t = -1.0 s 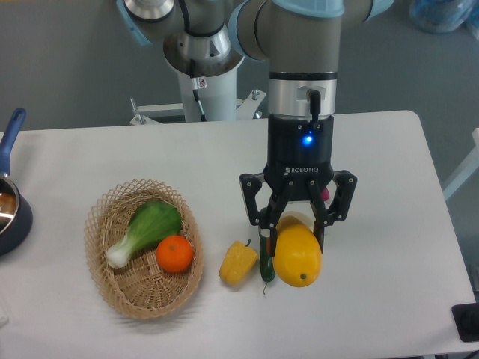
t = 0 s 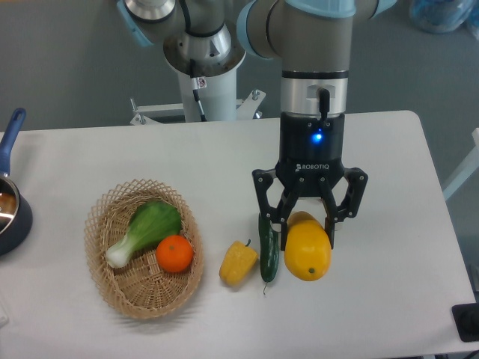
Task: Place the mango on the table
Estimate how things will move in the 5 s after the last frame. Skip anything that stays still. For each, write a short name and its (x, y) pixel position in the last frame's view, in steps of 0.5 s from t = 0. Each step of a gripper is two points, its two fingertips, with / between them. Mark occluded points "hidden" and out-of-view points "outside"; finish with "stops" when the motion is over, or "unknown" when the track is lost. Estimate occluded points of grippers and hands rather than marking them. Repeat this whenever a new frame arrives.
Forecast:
yellow mango: (307, 248) (309, 250) (320, 262) (341, 286) (339, 288) (333, 285) (328, 282) (326, 282) stops
gripper: (337, 244)/(312, 246) (337, 246)/(313, 245) (343, 254)/(323, 249) (366, 279)/(347, 274) (368, 292)/(351, 287) (356, 286)/(341, 278) (348, 283)/(332, 275) (349, 283)/(331, 274) (347, 284)/(327, 274) (346, 284)/(322, 272) (360, 286)/(321, 267)

